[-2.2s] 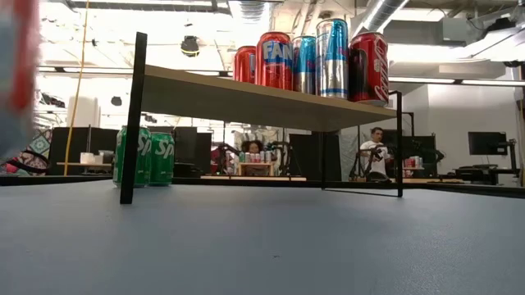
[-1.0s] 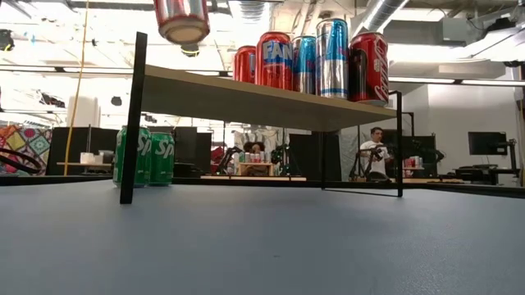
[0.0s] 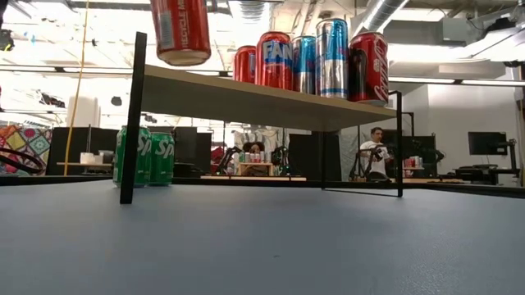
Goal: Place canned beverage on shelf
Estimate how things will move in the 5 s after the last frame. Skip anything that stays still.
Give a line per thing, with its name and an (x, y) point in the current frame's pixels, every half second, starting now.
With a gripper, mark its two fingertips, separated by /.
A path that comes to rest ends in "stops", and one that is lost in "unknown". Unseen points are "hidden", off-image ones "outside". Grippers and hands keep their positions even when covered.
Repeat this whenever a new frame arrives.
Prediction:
red strawberry Fanta can: (180, 24) hidden hidden hidden (7, 86) hidden (5, 84) (15, 113) (23, 116) stops

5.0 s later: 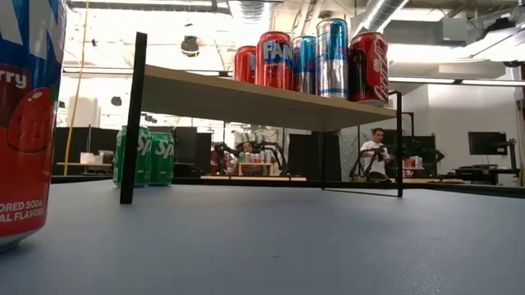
red strawberry Fanta can: (19, 116) (19, 116) (19, 116) (19, 116) (19, 116) (19, 116) (19, 116) (63, 101) (172, 62) (281, 23) (311, 14)
robot's right gripper: outside outside outside outside outside outside outside outside outside/(171, 9) outside outside

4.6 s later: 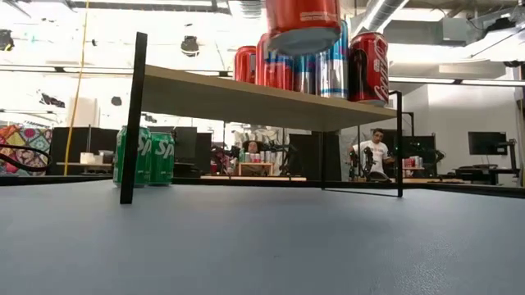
red strawberry Fanta can: (303, 15) (313, 14) (324, 7) (310, 17) (301, 30) (297, 41) (296, 47) (303, 52) stops
robot's right gripper: outside outside outside outside outside outside/(291, 12) (288, 7)/(289, 24) (294, 13)/(295, 27) (292, 11)/(294, 25) (288, 1)/(288, 21) (285, 7)/(286, 24)

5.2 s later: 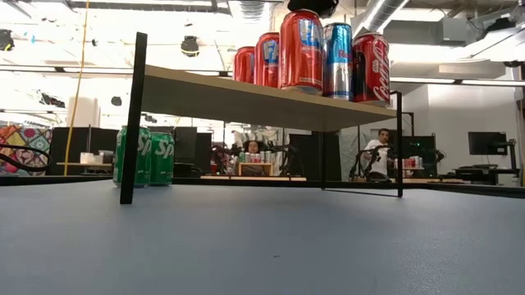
robot's left gripper: outside outside outside outside outside outside outside outside (173, 80)/(187, 78) (167, 118)/(180, 117) (160, 121)/(174, 120)
robot's right gripper: (284, 8)/(285, 25) outside (331, 33)/(334, 33) (328, 37)/(330, 38) (319, 21)/(323, 22) outside outside outside outside outside outside

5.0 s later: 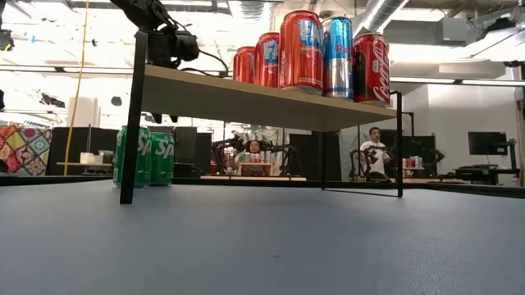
green Sprite can: (160, 159) (160, 159) (162, 159) (162, 135) (169, 81) (181, 48) (177, 39) (193, 39) (194, 43) (191, 48) (199, 61)
robot's left gripper: (160, 121)/(174, 120) (153, 136)/(166, 137) (155, 142)/(165, 143) (155, 125)/(165, 125) (156, 81)/(168, 73) (168, 33)/(175, 16) (167, 37)/(170, 17) (184, 30)/(186, 14) (188, 36)/(194, 18) (185, 41)/(190, 24) (189, 54)/(196, 40)

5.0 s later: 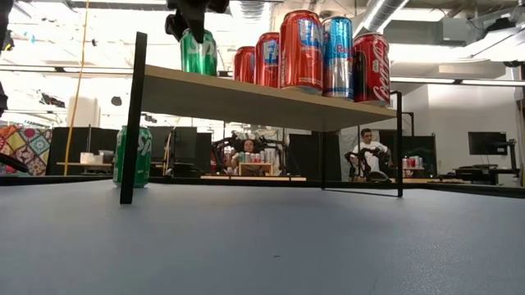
robot's left gripper: (189, 54)/(196, 40) (190, 60)/(196, 45) (193, 61)/(199, 43) (185, 51)/(191, 36) (169, 34)/(179, 24) (153, 20)/(163, 6) (146, 13)/outside (143, 13)/outside (139, 13)/outside stops
robot's right gripper: outside outside outside outside outside outside outside (198, 3)/(206, 12) (188, 29)/(196, 38) (190, 28)/(197, 41) (185, 15)/(191, 30)

